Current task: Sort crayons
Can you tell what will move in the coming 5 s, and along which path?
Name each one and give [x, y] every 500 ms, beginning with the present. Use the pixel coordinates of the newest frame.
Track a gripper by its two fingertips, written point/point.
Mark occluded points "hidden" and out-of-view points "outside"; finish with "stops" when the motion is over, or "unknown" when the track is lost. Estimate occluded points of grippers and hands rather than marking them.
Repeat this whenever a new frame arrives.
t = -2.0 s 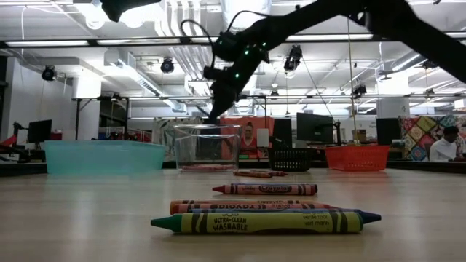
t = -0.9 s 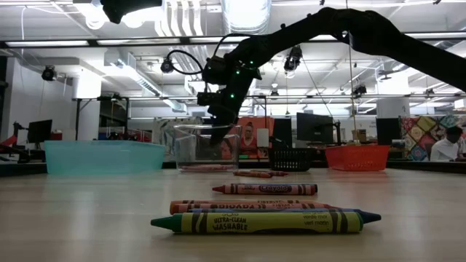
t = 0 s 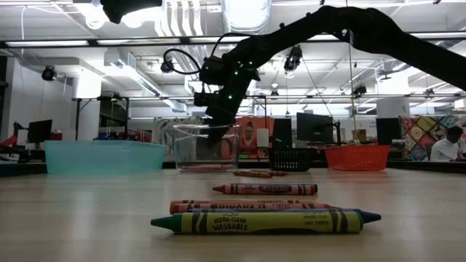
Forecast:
green crayon: hidden hidden hidden hidden hidden hidden hidden [25, 106] [134, 1] hidden [204, 1]
robot's left gripper: [161, 2]/outside [160, 37]/[161, 28] [110, 93]/[114, 83] [27, 109]/[31, 103] outside outside outside [42, 100]/[42, 100] outside outside outside
robot's right gripper: [208, 147]/[209, 146] [214, 114]/[215, 114] [245, 62]/[245, 65] [270, 43]/[268, 47] [275, 38]/[272, 43] [273, 35]/[270, 41] [275, 35]/[272, 41] [266, 65]/[263, 70] [223, 32]/[221, 38] outside outside

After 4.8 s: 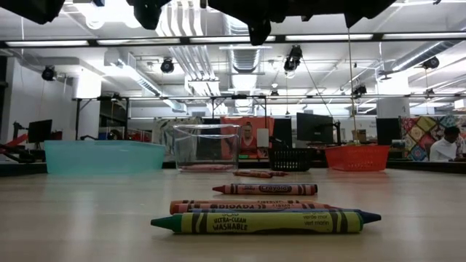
green crayon: [204, 1] hidden hidden [257, 70] [287, 144] [285, 145] [290, 167] stops
robot's left gripper: outside outside outside outside outside outside [177, 3]/outside [166, 39]/[169, 35] [166, 40]/[169, 35] [167, 42]/[169, 38] [167, 43]/[170, 39]
robot's right gripper: outside/[209, 0] outside outside [251, 80]/[251, 80] [285, 145]/[286, 145] [286, 150]/[287, 150] [281, 142]/[287, 143] [271, 109]/[276, 111] [265, 119]/[269, 121] [269, 159]/[274, 159] [271, 176]/[274, 175]

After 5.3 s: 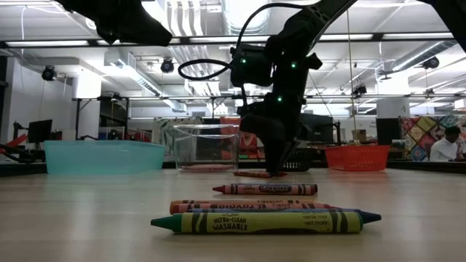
red crayon: [269, 173] [265, 160] [266, 116] [242, 75] [225, 78] [224, 108] [223, 132] [218, 145] [216, 166] stops
robot's left gripper: [167, 43]/[170, 39] [167, 45]/[170, 42] [167, 46]/[169, 42] [154, 41]/[156, 37] [146, 24]/[146, 17] [144, 23]/[144, 17] [144, 24]/[144, 17] [144, 24]/[144, 17] [124, 61]/[127, 54] [107, 85]/[111, 76] [51, 129]/[57, 124]
robot's right gripper: [273, 180]/[273, 180] [268, 160]/[268, 160] [272, 118]/[272, 119] [247, 71]/[247, 71] [224, 74]/[224, 74] [228, 118]/[228, 118] [222, 131]/[222, 131] [219, 129]/[220, 128] [222, 97]/[223, 98] [231, 51]/[232, 54] [241, 46]/[242, 49]

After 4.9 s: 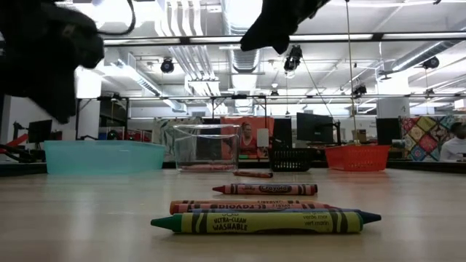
orange crayon: hidden hidden hidden hidden hidden hidden [133, 10] [173, 4] [199, 4] [209, 4] [216, 4]
robot's left gripper: [69, 120]/[75, 114] outside outside outside outside outside [94, 50]/[94, 50] outside outside outside outside
robot's right gripper: [241, 44]/[242, 48] [242, 49]/[242, 52] [240, 48]/[240, 52] [238, 47]/[239, 51] [239, 47]/[239, 51] [242, 52]/[242, 56] [248, 60]/[247, 64] [226, 20]/[224, 26] [221, 8]/[219, 15] [221, 1]/[220, 4] outside/[212, 5]

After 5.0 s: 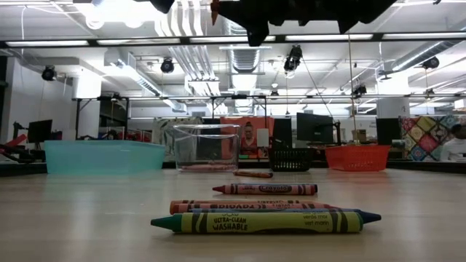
orange crayon: [216, 4] [218, 2] [253, 49] [290, 94] [337, 130] [355, 156] [355, 166] stops
robot's left gripper: outside outside outside outside outside outside outside [184, 11]/[187, 1] [186, 17]/[189, 8] [186, 11]/[189, 2] [186, 11]/[189, 4]
robot's right gripper: outside/[212, 5] outside [216, 19]/[216, 19] [297, 101]/[297, 101] [355, 136]/[355, 136] [348, 146]/[349, 146] [342, 145]/[345, 144] [312, 107]/[315, 108] [276, 82]/[278, 84] [246, 115]/[249, 117] [252, 154]/[256, 155]

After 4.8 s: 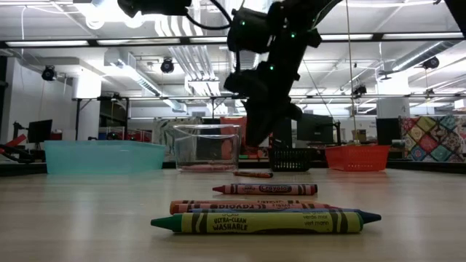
orange crayon: [255, 175] [255, 175] [255, 175] [255, 175] [255, 175] [255, 175] [257, 175] [261, 174] [265, 174] [265, 161] [263, 141]
robot's left gripper: [186, 11]/[189, 4] [186, 11]/[189, 4] [186, 11]/[189, 3] [186, 11]/[189, 4] [186, 11]/[189, 4] [186, 11]/[189, 4] [185, 12]/[188, 5] [185, 12]/[188, 6] [185, 12]/[188, 5] [187, 10]/[188, 1] [189, 3]/outside
robot's right gripper: [249, 144]/[253, 145] [253, 153]/[257, 153] [257, 162]/[261, 161] [255, 165]/[259, 165] [254, 166]/[258, 166] [257, 169]/[262, 169] [254, 165]/[258, 165] [253, 163]/[257, 163] [270, 180]/[273, 180] [273, 183]/[273, 183] [264, 111]/[264, 111]

